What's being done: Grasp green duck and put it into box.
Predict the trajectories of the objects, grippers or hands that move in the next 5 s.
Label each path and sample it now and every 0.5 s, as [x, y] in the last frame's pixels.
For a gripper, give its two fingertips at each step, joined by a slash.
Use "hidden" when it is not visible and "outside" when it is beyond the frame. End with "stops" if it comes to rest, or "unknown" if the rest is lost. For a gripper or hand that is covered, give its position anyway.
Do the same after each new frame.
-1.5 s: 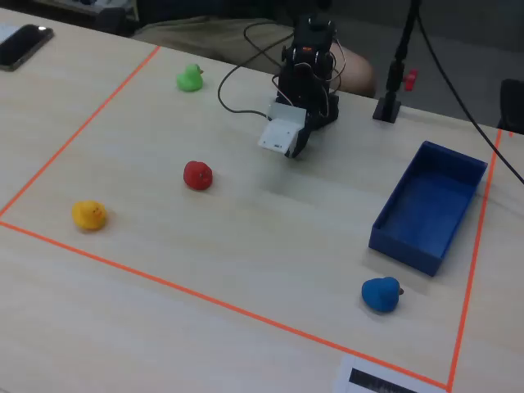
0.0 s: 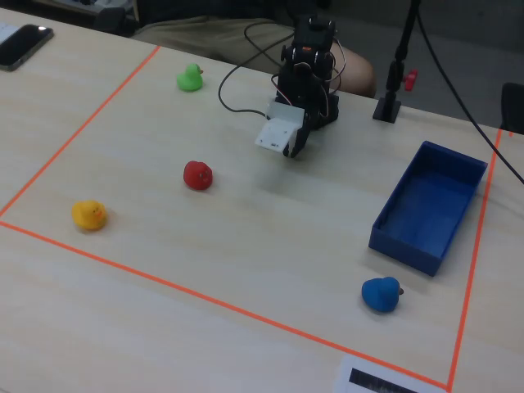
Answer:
gripper: [288, 157]/[289, 157] [260, 143]/[269, 148] [182, 63]/[190, 79] [126, 27]/[117, 43] [123, 13]/[109, 28] [135, 8]/[121, 24] [159, 29]/[147, 47] [169, 36]/[158, 56] [175, 48]/[166, 68] [190, 63]/[184, 83] [193, 69]/[186, 89]

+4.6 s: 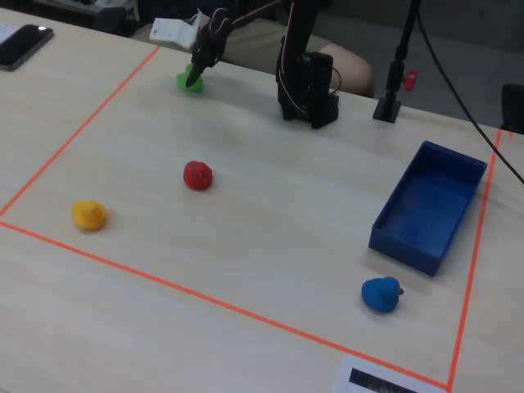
green duck: [190, 79] [189, 79] [186, 79] [184, 82] [183, 76] [201, 83] [303, 125] [399, 160] [439, 194] [456, 196] [456, 196]
gripper: [192, 64]/[186, 85] [191, 70]/[185, 90] [189, 75]/[182, 95] [185, 75]/[179, 95] [189, 77]/[188, 81] [180, 86]/[180, 88] [306, 140]/[309, 142] [401, 171]/[406, 172] [424, 188]/[453, 195] [363, 153]/[364, 153] [290, 144]/[290, 144]

